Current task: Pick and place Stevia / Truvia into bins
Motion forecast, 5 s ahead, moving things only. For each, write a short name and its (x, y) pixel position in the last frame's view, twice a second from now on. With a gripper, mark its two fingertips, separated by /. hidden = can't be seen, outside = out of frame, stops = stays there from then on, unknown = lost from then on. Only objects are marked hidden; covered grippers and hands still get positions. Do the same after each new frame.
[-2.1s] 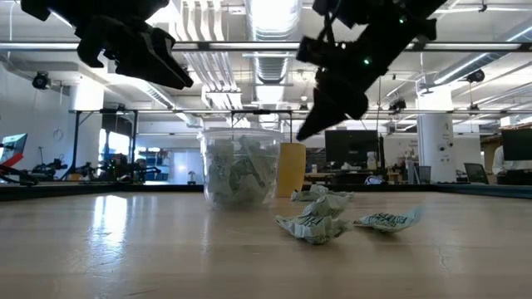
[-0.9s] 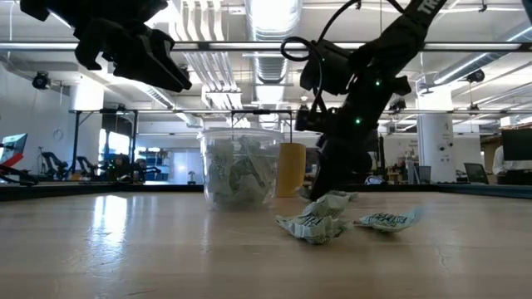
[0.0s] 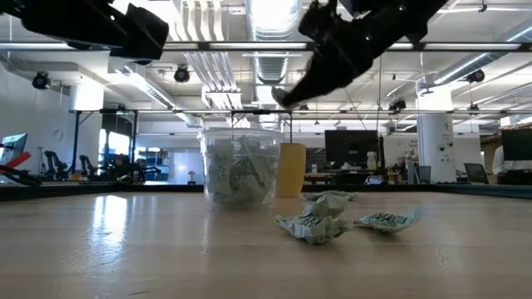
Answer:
crumpled green sweetener packet: (281, 98) (251, 105) (249, 123) (248, 138) (248, 139) (248, 139) (248, 139) hidden hidden hidden hidden
robot's left gripper: (161, 54)/(134, 44) (198, 71)/(167, 60) (222, 73)/(191, 64) (288, 125)/(265, 130) (306, 147)/(293, 151) (313, 152)/(294, 156) (319, 180)/(296, 187) (339, 197)/(322, 207) (333, 205)/(323, 211) (328, 209)/(325, 211) (334, 206)/(318, 215)
robot's right gripper: (288, 106)/(288, 106) (255, 110)/(255, 110) (258, 109)/(255, 114) (322, 97)/(320, 102) (358, 109)/(356, 112) (374, 132)/(370, 134) (380, 139)/(378, 140) (383, 143)/(381, 144) (389, 149)/(386, 150) stops

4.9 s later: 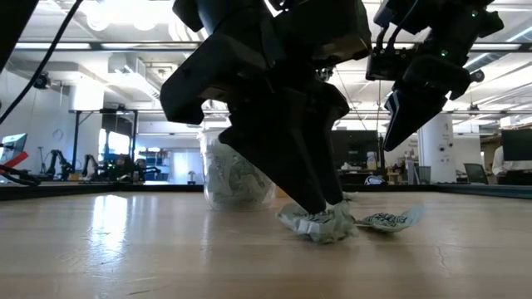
crumpled green sweetener packet: (331, 213) (324, 162) (317, 112) (301, 91) (272, 112) (244, 134) (238, 138) (238, 138) (238, 138) hidden hidden
crumpled green sweetener packet: (342, 196) (342, 196) (342, 196) (342, 196) (342, 196) (342, 196) (342, 196) (342, 195) (341, 187) (334, 144) (308, 101)
robot's left gripper: (333, 206)/(319, 214) (334, 226)/(319, 238) (341, 194)/(341, 194) (282, 80)/(282, 80) (244, 122)/(243, 123) (258, 101)/(249, 105) (269, 47)/(248, 43) (275, 47)/(252, 40) (271, 55)/(241, 47) (309, 162)/(280, 175) (318, 192)/(293, 208)
robot's right gripper: (388, 149)/(386, 150) (387, 149)/(386, 150) (388, 150)/(386, 151) (389, 152)/(388, 153) (371, 127)/(367, 131) (356, 154)/(353, 154) (351, 190)/(351, 187) (348, 206)/(347, 203) (347, 195)/(347, 195) (343, 144)/(343, 144) (303, 97)/(303, 97)

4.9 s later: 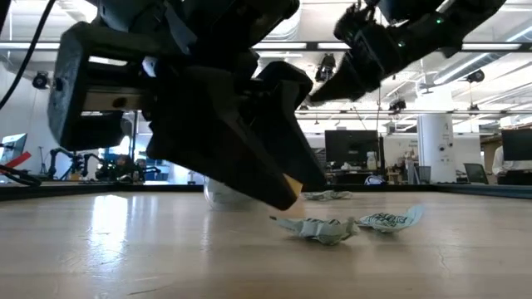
crumpled green sweetener packet: (308, 101) hidden hidden hidden hidden hidden (254, 137) stops
crumpled green sweetener packet: (316, 230) (317, 230) (318, 230) (316, 221) (306, 178) (295, 134) (278, 103) (235, 118) (223, 131) stops
crumpled green sweetener packet: (389, 221) (389, 221) (389, 221) (389, 221) (389, 221) (389, 221) (389, 221) (389, 221) (389, 221) (388, 221) (379, 198)
robot's left gripper: (321, 189)/(295, 205) (306, 218)/(277, 238) (305, 227)/(274, 249) (307, 226)/(280, 245) (294, 237)/(280, 244) (291, 228)/(290, 228) (256, 100)/(256, 101) (218, 110)/(218, 110) (220, 126)/(214, 132) (196, 94)/(186, 97) (179, 76)/(172, 75)
robot's right gripper: (313, 102)/(313, 102) (269, 109)/(269, 109) (259, 116)/(258, 117) (283, 122)/(280, 126) (323, 99)/(321, 104) (367, 151)/(365, 153) (376, 157)/(372, 160) (376, 128)/(368, 133) (359, 123)/(349, 130) (379, 167)/(358, 175) (382, 224)/(367, 226)

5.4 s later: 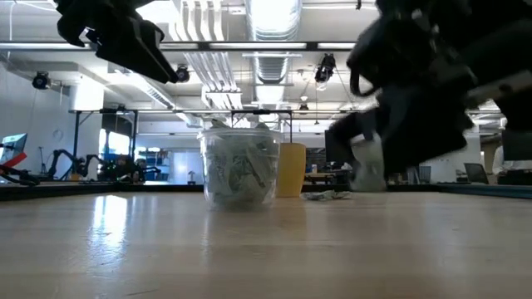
crumpled green sweetener packet: (367, 164) (282, 88) (247, 119) (244, 120) (244, 120) (244, 120) (244, 120) (244, 120) (243, 123) (242, 132) (241, 140)
crumpled green sweetener packet: (336, 195) (336, 195) (336, 195) (336, 195) (336, 195) (336, 195) (339, 195) (334, 178) (305, 132) (255, 129) (238, 135)
robot's left gripper: (177, 78)/(169, 78) (176, 80)/(168, 81) (173, 87)/(164, 88) stops
robot's right gripper: (360, 188)/(359, 188) (278, 81)/(278, 81) (248, 124)/(248, 124) (243, 115)/(245, 114) (305, 147)/(306, 142) (329, 185)/(330, 182) (340, 199)/(341, 196) (342, 198)/(342, 198) (304, 119)/(304, 119) (251, 111)/(251, 111) (240, 151)/(240, 151)

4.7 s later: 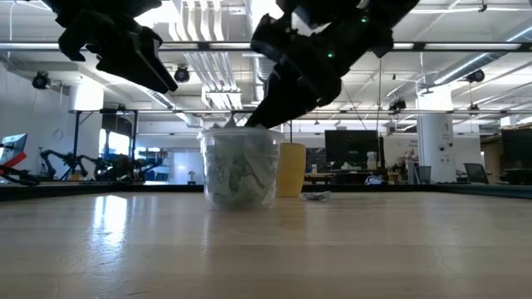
crumpled green sweetener packet: (316, 196) (316, 196) (316, 196) (316, 196) (316, 196) (316, 196) (315, 196) (312, 189) (297, 152) (260, 102) (248, 134)
robot's right gripper: (245, 132)/(245, 132) (241, 147)/(240, 147) (241, 123)/(239, 126) (288, 124)/(289, 122) (318, 178)/(322, 175) (321, 192)/(328, 190) (324, 197)/(329, 195) (326, 198)/(326, 198) (316, 161)/(316, 161) (271, 104)/(271, 104) (255, 139)/(255, 139)

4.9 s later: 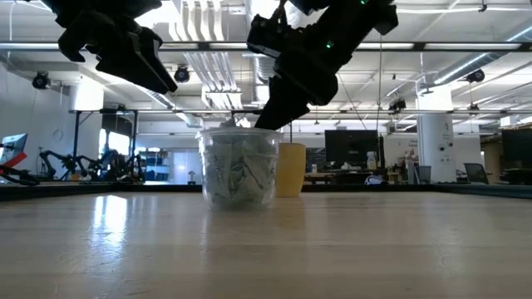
robot's left gripper: (175, 87)/(168, 90) (174, 88)/(167, 91) (175, 88)/(167, 90) (199, 53)/(195, 52) (175, 29)/(173, 25) (136, 32)/(132, 27) (134, 49)/(130, 47) (139, 58)/(132, 55) (138, 69)/(130, 67) (135, 82)/(123, 80) (136, 82)/(124, 79)
robot's right gripper: (254, 135)/(254, 135) (253, 137)/(253, 137) (259, 131)/(259, 130) (278, 77)/(274, 79) (325, 32)/(323, 37) (374, 45)/(370, 51) (389, 52)/(386, 58) (399, 61)/(395, 65) (411, 70)/(408, 72) (418, 73)/(414, 77) (418, 73)/(415, 76)

